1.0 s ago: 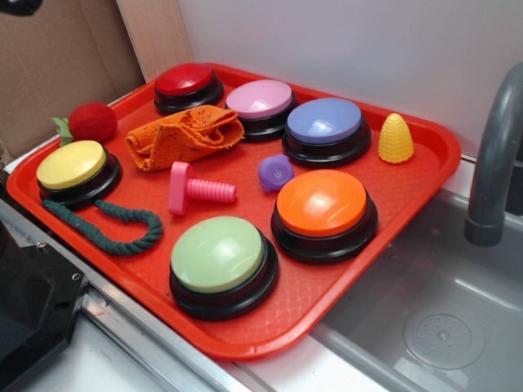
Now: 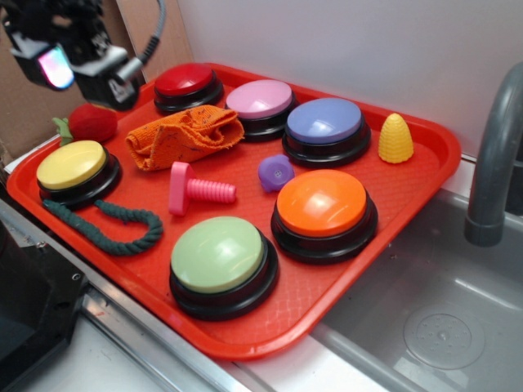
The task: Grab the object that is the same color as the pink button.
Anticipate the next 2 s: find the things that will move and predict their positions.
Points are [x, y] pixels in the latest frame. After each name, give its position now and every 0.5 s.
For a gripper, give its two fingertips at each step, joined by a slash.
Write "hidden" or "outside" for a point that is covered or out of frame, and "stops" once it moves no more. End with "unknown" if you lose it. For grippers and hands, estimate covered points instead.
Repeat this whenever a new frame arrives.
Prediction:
pink toy bolt: [197, 189] [197, 189] [209, 186] [210, 175] [211, 163]
robot's right gripper: [74, 90]/[125, 104] [155, 162]/[211, 171] [190, 195]/[242, 207] [206, 195]/[237, 202] [190, 185]/[213, 191]

